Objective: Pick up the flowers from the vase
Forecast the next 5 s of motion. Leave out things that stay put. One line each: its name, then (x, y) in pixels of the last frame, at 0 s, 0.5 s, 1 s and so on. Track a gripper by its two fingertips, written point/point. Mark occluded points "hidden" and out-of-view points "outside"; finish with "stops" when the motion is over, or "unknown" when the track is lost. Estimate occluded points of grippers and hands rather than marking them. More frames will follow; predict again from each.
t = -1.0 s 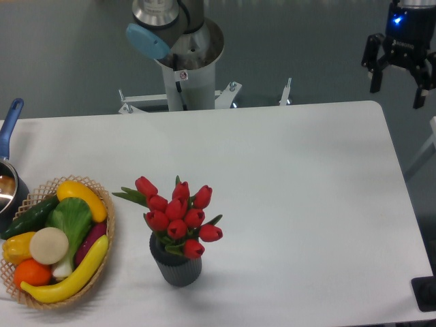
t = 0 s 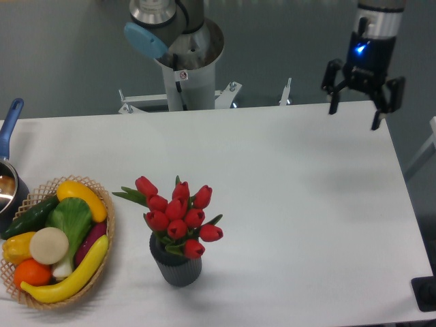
red tulip bouquet: (176, 220) (176, 220) (176, 220) (176, 220) (176, 220) (176, 220) (176, 221) (175, 220) (175, 216) (191, 198) (217, 170)
gripper: (378, 124)/(338, 111) (318, 154)/(282, 136) (265, 190)/(232, 165) (232, 203)/(202, 175) (218, 230)/(189, 199) (204, 236)/(176, 203) (196, 245)/(169, 212) (184, 243)/(171, 227) (185, 240)/(173, 225) (182, 228)/(168, 212) (190, 194)/(173, 179)

